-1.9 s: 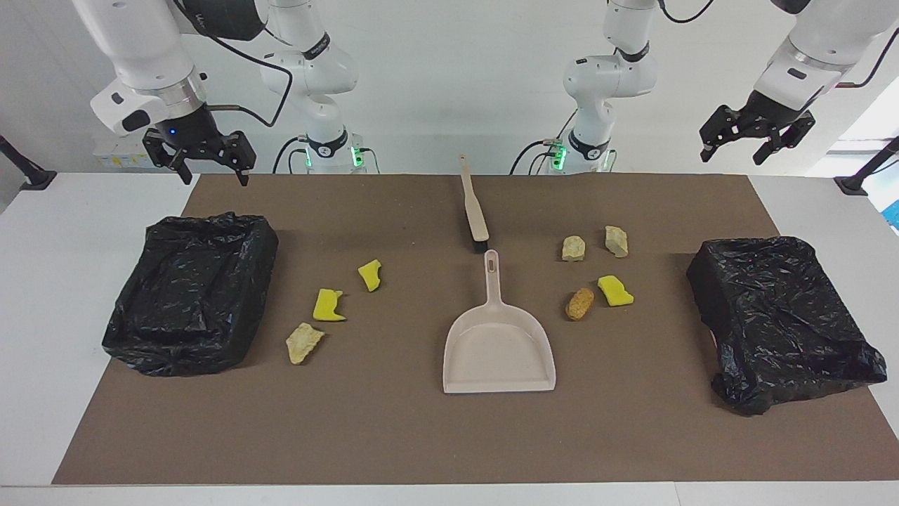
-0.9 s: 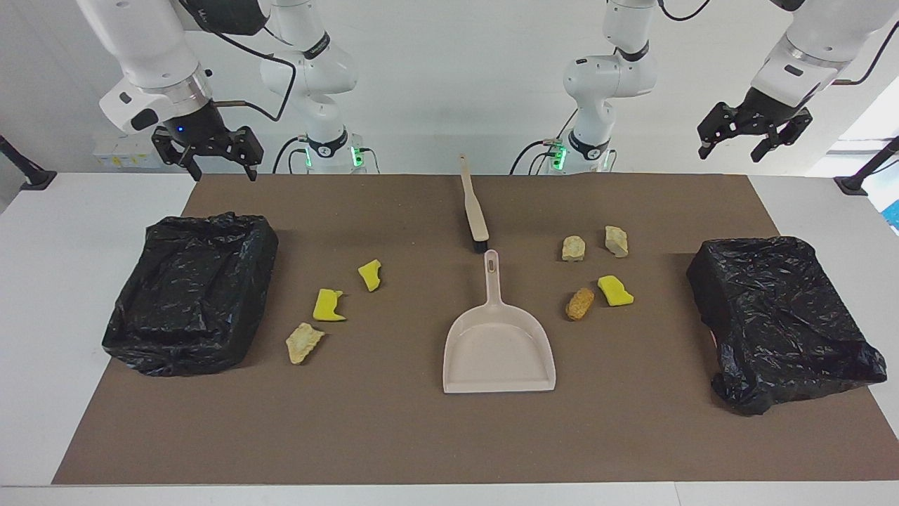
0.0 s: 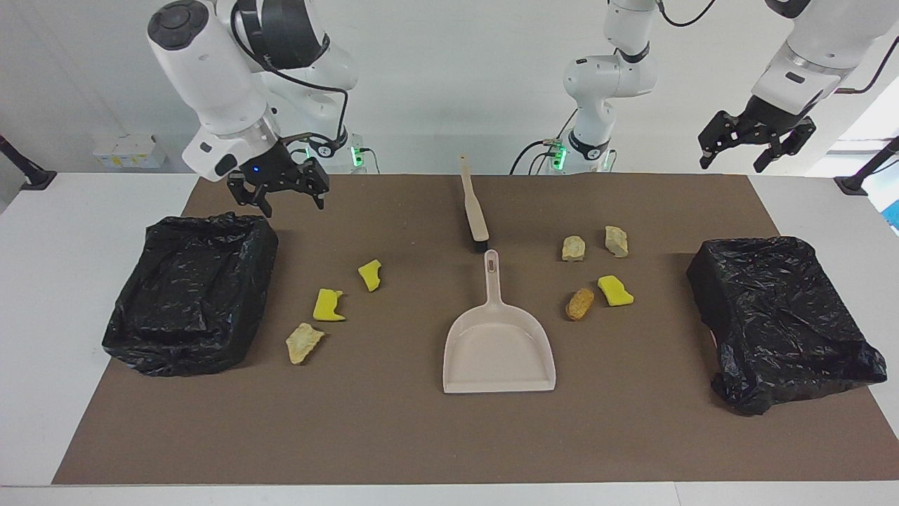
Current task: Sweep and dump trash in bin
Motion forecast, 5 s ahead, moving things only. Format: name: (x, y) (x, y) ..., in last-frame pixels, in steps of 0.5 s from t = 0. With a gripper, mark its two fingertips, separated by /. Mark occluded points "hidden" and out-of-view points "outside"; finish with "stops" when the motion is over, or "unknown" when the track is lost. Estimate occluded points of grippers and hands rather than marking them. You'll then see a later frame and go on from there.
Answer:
pale pink dustpan: (499, 342) (499, 342) (499, 342) (499, 342) (499, 342) (499, 342) (496, 346) (476, 338) (446, 322) (440, 299) (441, 295)
robot's left gripper: (707, 165)/(757, 168) (707, 165)/(757, 168) (709, 168)/(761, 170) (703, 168)/(755, 171) (700, 167)/(752, 171) (682, 168)/(734, 174) (671, 164)/(721, 170) (631, 158)/(677, 162) (537, 165)/(577, 167) (481, 167)/(517, 169) (452, 178)/(484, 180)
robot's right gripper: (276, 216)/(324, 209) (355, 249)/(400, 245) (431, 268)/(474, 264) (469, 269)/(508, 267) (469, 274)/(503, 271) (475, 275)/(495, 274) (478, 276)/(490, 275) (440, 281)/(453, 278) (383, 272)/(393, 263) (379, 263)/(386, 253) (380, 259)/(387, 249)

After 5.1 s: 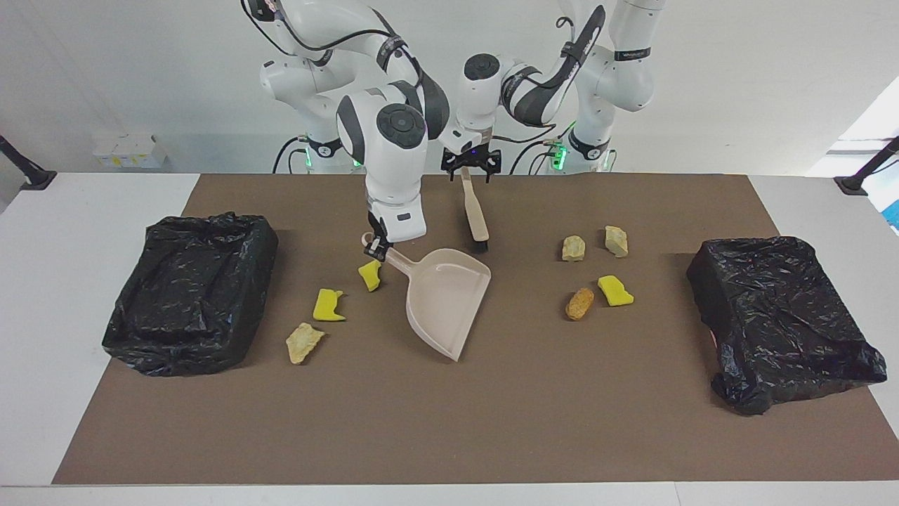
pale pink dustpan: (441, 295) (445, 298) (439, 292) (441, 290) (438, 286) (442, 279) (445, 277) stops
beige hand brush: (473, 209) (473, 209) (470, 209) (494, 202) (547, 197) (590, 195) (609, 201) (594, 219) (557, 229) (502, 234) (474, 236)
beige stone-like chunk: (573, 249) (573, 249) (573, 249) (573, 249) (573, 249) (573, 249) (573, 249) (565, 250) (541, 252) (484, 257) (460, 261)
beige stone-like chunk: (615, 240) (615, 240) (615, 240) (615, 240) (615, 240) (615, 240) (615, 242) (600, 252) (560, 271) (497, 278) (469, 284)
robot's left gripper: (451, 180)/(484, 181) (453, 180)/(481, 181) (461, 179)/(470, 179) (478, 170)/(487, 169) (521, 164)/(530, 160) (556, 173)/(563, 166) (572, 180)/(577, 173) (572, 201)/(579, 196) (534, 200)/(543, 197) (486, 204)/(495, 203) (461, 199)/(471, 199)

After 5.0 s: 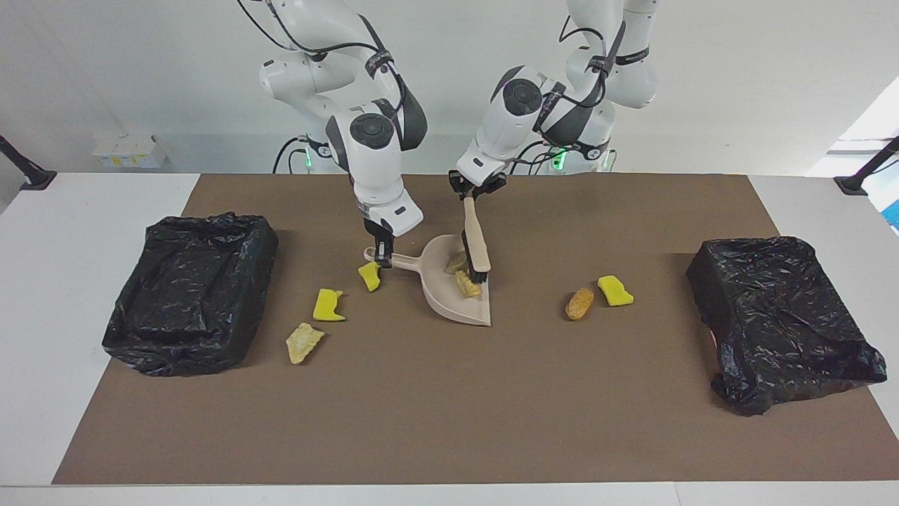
beige hand brush: (473, 236) (519, 248) (591, 268) (646, 273) (644, 273) (591, 269) (523, 253) (484, 237) (480, 236) (489, 231) (491, 211)
beige stone-like chunk: (459, 261) (464, 260) (464, 260) (464, 260) (464, 260) (464, 260) (461, 260) (448, 257) (440, 259) stops
beige stone-like chunk: (468, 284) (473, 285) (473, 285) (473, 285) (473, 285) (473, 285) (467, 286) (448, 285) stops
orange-brown nugget: (579, 304) (579, 304) (579, 304) (579, 304) (579, 304) (550, 301) (503, 293) (468, 286) stops
yellow sponge piece: (615, 291) (615, 291) (615, 291) (615, 291) (615, 291) (568, 282) (504, 262) (467, 249) (459, 251) (467, 256) (470, 260)
robot's left gripper: (461, 199)/(471, 199) (503, 209)/(513, 208) (570, 230)/(580, 228) (625, 233)/(636, 231) (628, 236)/(639, 234) (582, 236)/(592, 235) (523, 219)/(533, 221) (485, 200)/(495, 203) (475, 199)/(486, 201) (474, 196)/(484, 195) (478, 178)/(488, 176)

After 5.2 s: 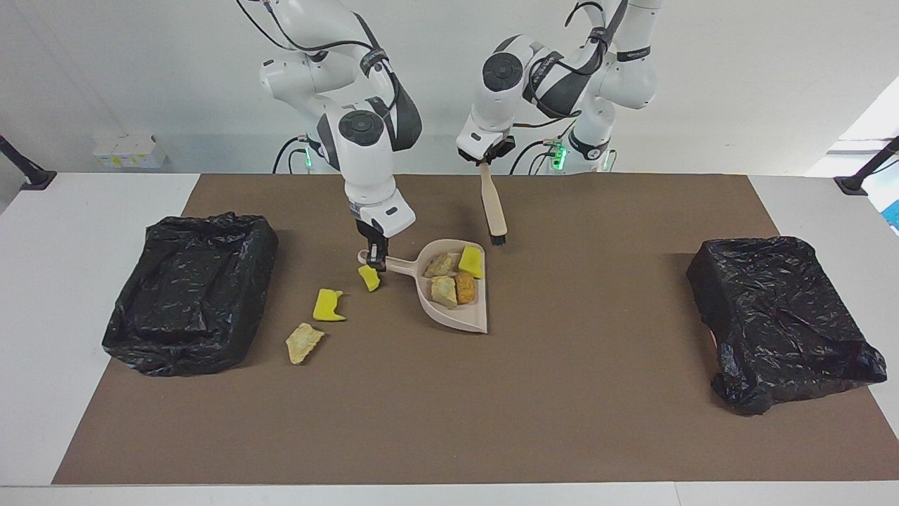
pale pink dustpan: (444, 281) (409, 276) (342, 265) (267, 255) (193, 252) (150, 252) (133, 246) (153, 246) (213, 255) (276, 267) (350, 288)
beige stone-like chunk: (441, 264) (406, 258) (344, 246) (272, 236) (214, 235) (199, 246) (200, 255) (198, 257) hidden (198, 257) (198, 257)
beige stone-like chunk: (444, 291) (411, 287) (347, 277) (272, 267) (203, 266) (192, 277) (208, 284) (212, 290) (218, 300) stops
orange-brown nugget: (465, 287) (434, 282) (372, 271) (298, 262) (233, 264) (219, 273) (229, 273) (229, 273) hidden hidden (223, 274)
yellow sponge piece: (472, 261) (436, 254) (374, 242) (303, 232) (243, 236) (228, 244) (230, 243) (230, 243) hidden hidden (229, 245)
robot's left gripper: (476, 165)/(486, 164) (467, 160)/(476, 159) (467, 167)/(476, 166) (462, 167)/(481, 167) (466, 191)/(499, 191) (495, 215)/(534, 215) (568, 193)/(612, 196) (643, 165)/(690, 173) (664, 160)/(715, 166) (668, 166)/(720, 176) (685, 168)/(737, 176)
robot's right gripper: (383, 270)/(384, 259) (342, 269)/(344, 257) (276, 261)/(278, 248) (179, 248)/(186, 236) (96, 234)/(104, 223) (60, 229)/(65, 216) (35, 223)/(37, 208) (63, 225)/(65, 212) (112, 235)/(117, 223) (196, 236)/(205, 225) (283, 239)/(294, 229)

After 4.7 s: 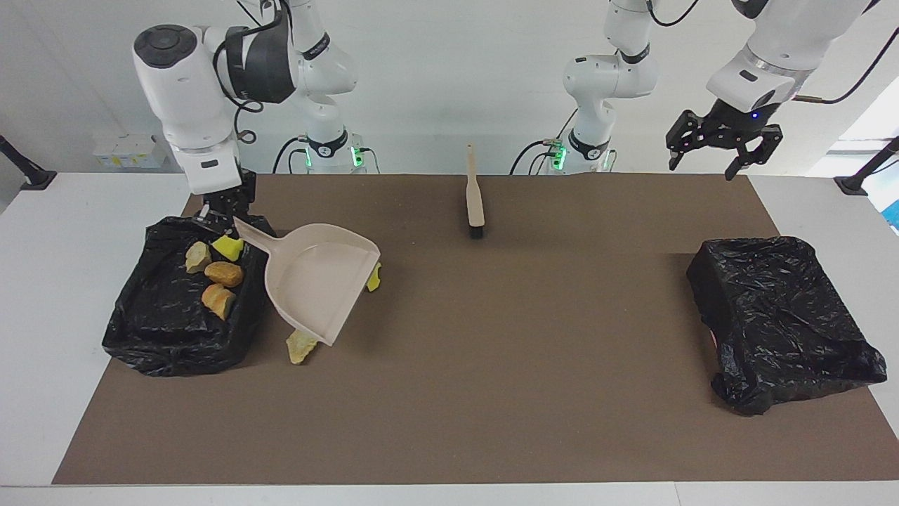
pale pink dustpan: (313, 275) (376, 296) (434, 323) (476, 336) (488, 341) stops
robot's left gripper: (676, 167)/(728, 176) (684, 168)/(737, 176) (685, 169)/(737, 176) (689, 169)/(741, 176) (689, 177)/(742, 184) (692, 185)/(745, 191) (692, 184)/(745, 190) (674, 194)/(728, 201) (579, 235)/(628, 240) (501, 263)/(544, 264) (466, 279)/(506, 278)
robot's right gripper: (234, 237)/(244, 226) (316, 244)/(327, 235) (388, 261)/(400, 255) (460, 273)/(472, 269) (472, 278)/(485, 276) (451, 273)/(487, 271) (448, 258)/(485, 256) (460, 216)/(495, 214) (461, 177)/(493, 175) (459, 168)/(486, 167) (468, 169)/(478, 169)

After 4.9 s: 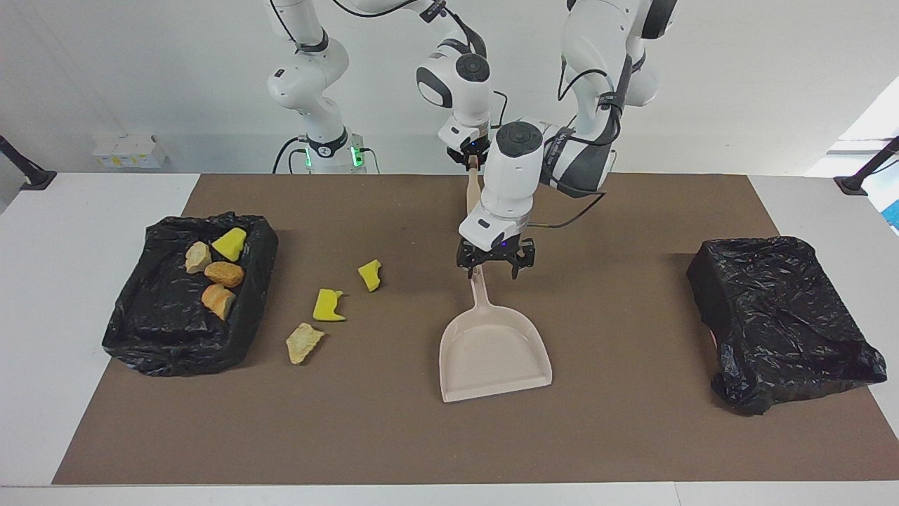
pale pink dustpan: (493, 346) (493, 346) (493, 347) (495, 352) (484, 333) (476, 313) (469, 286) (467, 265) stops
beige hand brush: (475, 197) hidden (433, 209) (370, 236) (314, 270) (282, 299) (300, 308) (329, 304) (398, 284) (430, 262) (389, 251)
small yellow sponge piece: (369, 274) (369, 274) (369, 274) (369, 274) (369, 274) (369, 274) (369, 274) (369, 274) (401, 258) stops
L-shaped yellow sponge piece: (327, 305) (327, 305) (327, 305) (327, 305) (327, 305) (327, 305) (327, 305) (350, 299) (417, 279) (462, 260) (463, 263)
pale yellow rough chunk: (303, 343) (303, 343) (303, 343) (303, 343) (303, 343) (305, 342) (320, 339) (351, 331) (424, 310) (452, 293) (451, 294)
robot's left gripper: (471, 277)/(512, 276) (453, 285)/(491, 284) (468, 291)/(487, 290) (484, 293)/(498, 294) (516, 282)/(528, 287) (519, 277)/(527, 286) (514, 254)/(520, 264) (512, 237)/(516, 246) (511, 230)/(515, 239) (515, 232)/(520, 242) (517, 235)/(523, 245)
robot's right gripper: (467, 169)/(479, 168) (468, 169)/(477, 169) (437, 174)/(446, 175) (375, 200)/(385, 202) (315, 231)/(326, 232) (270, 264)/(281, 264) (293, 268)/(304, 267) (322, 264)/(333, 263) (387, 247)/(397, 245) (426, 227)/(435, 224) (386, 211)/(395, 209)

